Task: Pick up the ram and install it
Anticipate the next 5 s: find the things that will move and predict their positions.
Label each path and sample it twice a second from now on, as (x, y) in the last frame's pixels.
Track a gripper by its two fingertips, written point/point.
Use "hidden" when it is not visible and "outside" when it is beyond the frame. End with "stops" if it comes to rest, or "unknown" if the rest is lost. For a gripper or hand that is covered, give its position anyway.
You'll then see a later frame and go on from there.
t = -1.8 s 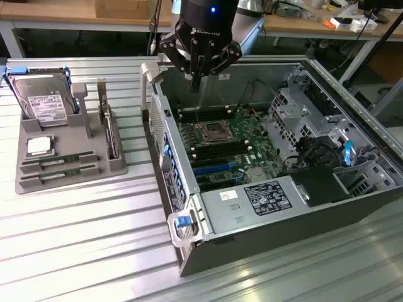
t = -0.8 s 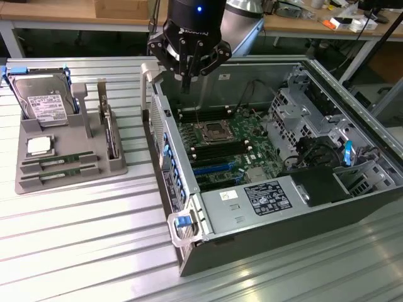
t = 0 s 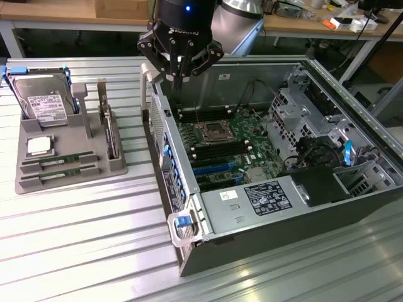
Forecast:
gripper: (178, 91)/(178, 91) (174, 91)/(174, 91) (168, 92)/(168, 92) (164, 92)/(164, 92) (161, 92)/(160, 92) (157, 92)/(156, 92) (154, 93)/(153, 92) (152, 93)/(151, 93) (150, 93)/(149, 93) (148, 93)/(147, 93) (146, 93)/(145, 93)

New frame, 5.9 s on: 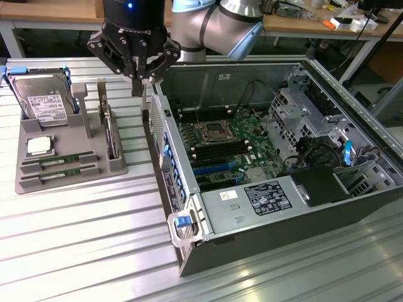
gripper: (140, 93)/(139, 93) (137, 94)/(136, 94) (132, 94)/(132, 94) (127, 94)/(127, 94) (123, 94)/(123, 94) (119, 95)/(118, 95) (115, 95)/(114, 95) (112, 95)/(112, 95) (109, 95)/(108, 95) (105, 96)/(105, 96) (103, 96)/(102, 96)

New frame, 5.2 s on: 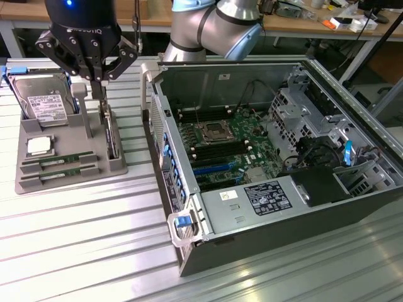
gripper: (101, 96)/(101, 96) (93, 96)/(93, 96) (84, 97)/(83, 97) (79, 97)/(79, 97) (78, 97)/(78, 97) stops

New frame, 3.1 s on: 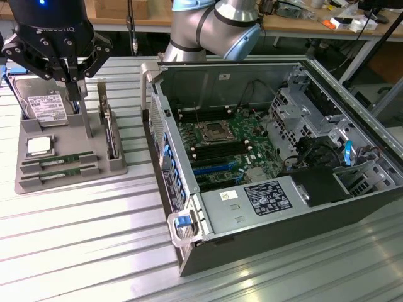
gripper: (78, 97)/(77, 97) (78, 97)/(77, 97) (78, 97)/(77, 97) (77, 97)/(76, 97) (76, 96)/(75, 97) (75, 96)/(74, 97) (74, 97)/(73, 97) (72, 97)/(72, 97) (71, 98)/(71, 98) stops

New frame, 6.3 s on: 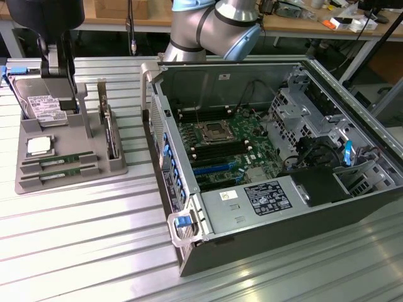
gripper: (69, 93)/(70, 108) (67, 95)/(68, 109) (67, 96)/(67, 111) (66, 99)/(66, 113) (65, 102)/(65, 117) (64, 105)/(64, 119) (64, 108)/(64, 122) (64, 112)/(64, 126) (64, 115)/(65, 129) (65, 118)/(65, 133) (66, 122)/(66, 136)

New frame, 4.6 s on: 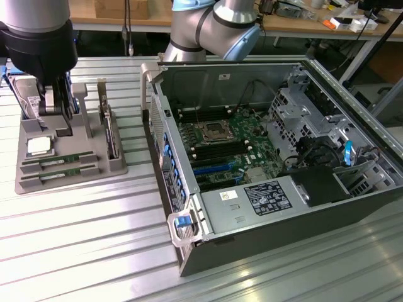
gripper: (65, 119)/(65, 134) (66, 123)/(66, 137) (67, 126)/(67, 140) (68, 129)/(68, 143) (68, 132)/(69, 146) (69, 135)/(70, 149) (70, 139)/(71, 152) (71, 141)/(72, 155) (72, 145)/(73, 158) (73, 148)/(74, 161) (73, 151)/(74, 164)

